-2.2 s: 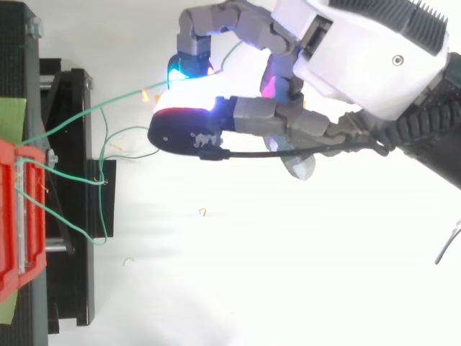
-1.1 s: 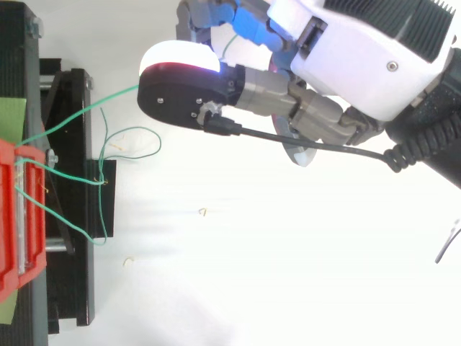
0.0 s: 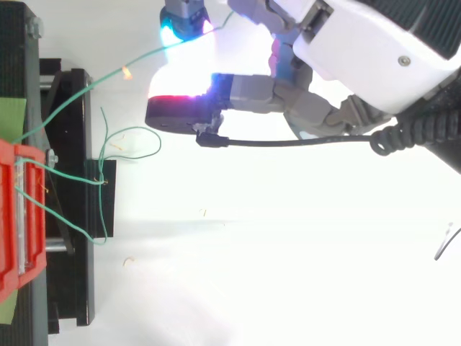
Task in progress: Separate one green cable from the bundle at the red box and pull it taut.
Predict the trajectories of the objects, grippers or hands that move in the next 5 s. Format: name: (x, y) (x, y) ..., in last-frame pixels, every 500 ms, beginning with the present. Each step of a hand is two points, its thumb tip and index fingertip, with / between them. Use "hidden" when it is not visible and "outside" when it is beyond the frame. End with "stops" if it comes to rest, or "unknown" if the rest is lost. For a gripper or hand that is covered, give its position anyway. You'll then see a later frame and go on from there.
green cable with yellow tag: (135, 61) (133, 63) (135, 65) (137, 66) (130, 67) (122, 67) (143, 100) (164, 133) (184, 165) (200, 192) (207, 205)
bent green cable: (103, 223) (103, 223) (103, 223) (103, 223) (103, 223) (103, 223) (103, 223) (103, 223) (103, 225) (103, 230) (103, 233)
robot hand with glowing fingertips: (150, 91)/(184, 62) (174, 120)/(186, 74) (183, 118)/(187, 77) (193, 117)/(188, 80) (177, 98)/(175, 63) (156, 74)/(157, 40) (169, 121)/(171, 85) (182, 168)/(186, 130) (199, 206)/(203, 169) (219, 228)/(223, 195) (233, 239)/(237, 205)

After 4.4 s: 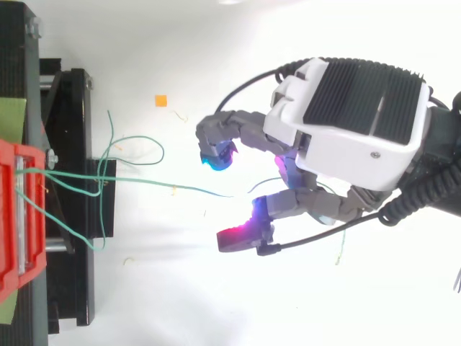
green cable with yellow tag: (198, 190) (206, 202) (213, 214) (208, 231) (200, 248) (192, 265) (189, 272) (186, 274) stops
robot hand with glowing fingertips: (217, 226)/(220, 193) (230, 237)/(234, 203) (243, 247)/(247, 213) (242, 264)/(246, 231) (238, 282)/(240, 251) (234, 301)/(235, 271) (229, 312)/(235, 275) (226, 310)/(235, 275) (227, 300)/(235, 276) (229, 302)/(235, 278) (232, 304)/(235, 281)

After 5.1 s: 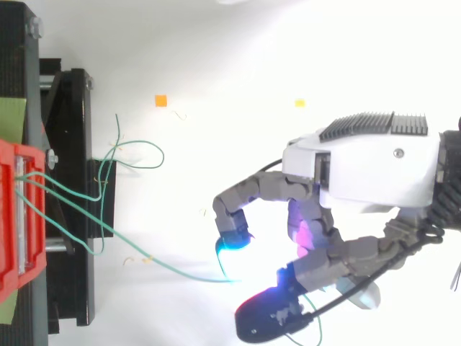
green cable with yellow tag: (189, 276) (213, 278) (243, 270) (252, 261) (246, 256) (242, 251) (239, 252) (213, 267) (196, 275) stops
looped green cable: (100, 169) (102, 186) (105, 208) (108, 217) (108, 215) (109, 213) (109, 208) (110, 192) (107, 182) stops
bent green cable: (102, 234) (100, 250) (96, 258) (95, 259) (96, 258) (96, 257) (97, 256) (101, 253) (97, 240) (98, 246) (101, 244)
robot hand with glowing fingertips: (233, 304)/(236, 281) (265, 309)/(263, 285) (301, 300)/(295, 276) (315, 288)/(309, 265) (313, 281)/(307, 257) (311, 274)/(306, 252) (303, 277)/(296, 254) (272, 294)/(262, 267) (253, 307)/(238, 278) stops

